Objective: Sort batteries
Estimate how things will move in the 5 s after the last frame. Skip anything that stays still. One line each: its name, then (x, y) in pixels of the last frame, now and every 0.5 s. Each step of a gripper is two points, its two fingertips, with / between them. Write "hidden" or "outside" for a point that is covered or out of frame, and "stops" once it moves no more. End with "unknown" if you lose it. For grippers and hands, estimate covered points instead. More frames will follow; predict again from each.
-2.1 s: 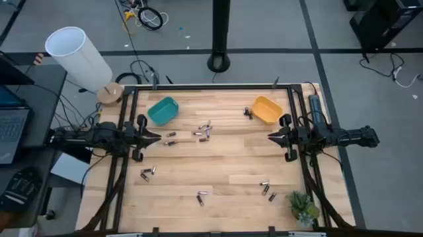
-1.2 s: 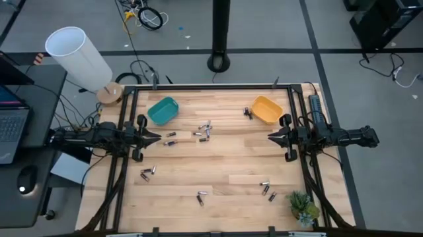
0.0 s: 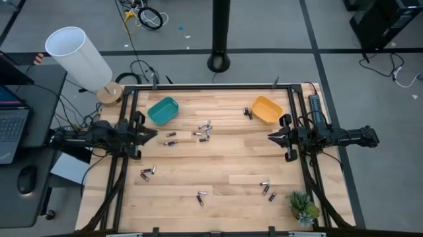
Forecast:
robot's left gripper: (158, 131)/(157, 133) (155, 115)/(155, 116) (148, 104)/(147, 104) (145, 102)/(145, 102) (155, 102)/(156, 103) (181, 124)/(182, 125) (203, 136)/(205, 141) (207, 137)/(209, 142) (207, 137)/(208, 142) (209, 142)/(210, 144) (210, 139)/(211, 140)
robot's right gripper: (268, 138)/(268, 136) (268, 137)/(268, 135) (302, 95)/(302, 94) (279, 103)/(279, 102) (250, 117)/(250, 116) (240, 114)/(241, 112) (239, 113)/(241, 110) (240, 114)/(241, 110) stops

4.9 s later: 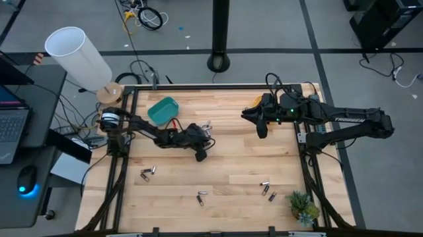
robot's left gripper: (210, 141)/(211, 143) (187, 115)/(189, 116) (165, 109)/(170, 111) (175, 119)/(179, 124) (177, 135)/(179, 139) (177, 139)/(179, 144) (177, 138)/(181, 143) (176, 141)/(178, 147) (177, 144)/(178, 146) (179, 144)/(180, 145) (182, 141)/(183, 143)

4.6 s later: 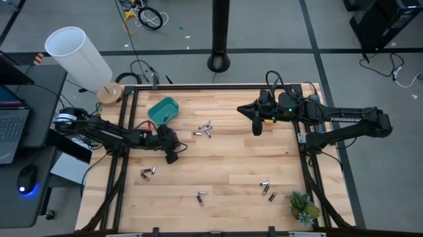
robot's left gripper: (180, 143)/(180, 145) (181, 138)/(182, 140) (165, 113)/(167, 115) (159, 107)/(164, 111) (181, 114)/(184, 118) (193, 128)/(197, 131) (196, 120)/(200, 124) (199, 122)/(203, 125) (201, 121)/(205, 123) stops
robot's right gripper: (237, 110)/(238, 109) (237, 110)/(238, 109) (237, 108)/(238, 107) (237, 107)/(237, 106) (237, 115)/(238, 113) (252, 156)/(252, 152) (266, 183)/(266, 179) (259, 186)/(259, 181) stops

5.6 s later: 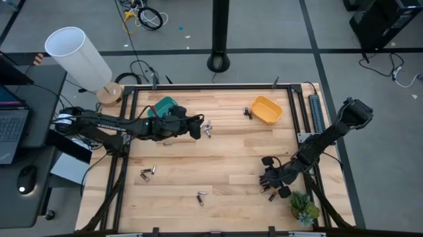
silver battery: (264, 182) (262, 180) hidden hidden hidden hidden hidden hidden (273, 113) stops
robot's left gripper: (200, 118)/(204, 120) (200, 118)/(204, 120) (201, 119)/(205, 121) (201, 120)/(205, 123) (201, 122)/(205, 125) (201, 123)/(205, 126) (201, 124)/(205, 127) (203, 130)/(206, 133) (194, 168)/(196, 172) (185, 180)/(187, 183) (174, 183)/(176, 188)
robot's right gripper: (262, 186)/(260, 180) (260, 180)/(260, 179) (255, 171)/(254, 170) (250, 159)/(250, 158) (244, 140)/(244, 139) (265, 106)/(265, 106) (268, 106)/(272, 103) (256, 125)/(257, 121) (250, 158)/(249, 153) (226, 182)/(224, 177) (207, 197)/(206, 191)

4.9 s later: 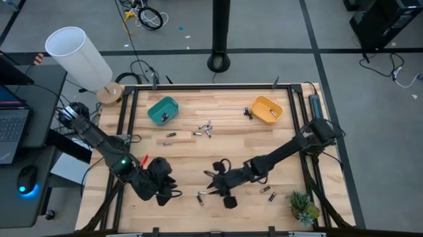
silver battery: (203, 193) (203, 193) (203, 193) (202, 191) (201, 188) (205, 175) (209, 161) hidden hidden hidden hidden
robot's left gripper: (175, 182)/(177, 187) (173, 185)/(174, 190) (173, 185)/(174, 189) (173, 184)/(174, 189) (174, 185)/(175, 190) (182, 190)/(184, 195) (190, 178)/(192, 182) (195, 165)/(198, 168) (197, 162)/(200, 164) (197, 161)/(200, 164) (198, 158)/(201, 161)
robot's right gripper: (209, 195)/(207, 190) (203, 199)/(201, 189) (202, 195)/(201, 188) (205, 189)/(204, 185) (204, 187)/(203, 184) (204, 182)/(204, 180) (212, 161)/(212, 159) (249, 117)/(249, 116) (265, 108)/(267, 105) (251, 110)/(253, 107) (231, 125)/(231, 122)

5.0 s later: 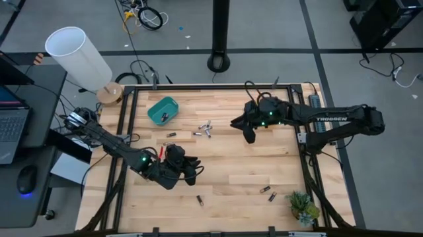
silver battery: (208, 134) (208, 134) (208, 134) (208, 134) (208, 134) (208, 134) (208, 134) (208, 134) (209, 133) (217, 134) hidden
robot's left gripper: (198, 158)/(201, 161) (196, 157)/(198, 162) (200, 149)/(203, 153) (199, 139)/(203, 141) (197, 147)/(201, 149) (197, 148)/(200, 150) (198, 151)/(201, 153) (199, 151)/(203, 153) (199, 152)/(203, 154) (199, 151)/(203, 153) (199, 146)/(202, 148)
robot's right gripper: (231, 125)/(231, 122) (227, 124)/(229, 122) (220, 136)/(221, 130) (211, 135)/(210, 127) (207, 134)/(208, 128) (209, 134)/(210, 127) (206, 136)/(208, 130) (206, 138)/(208, 132) (209, 138)/(209, 137) (216, 136)/(216, 135) (232, 118)/(232, 117)

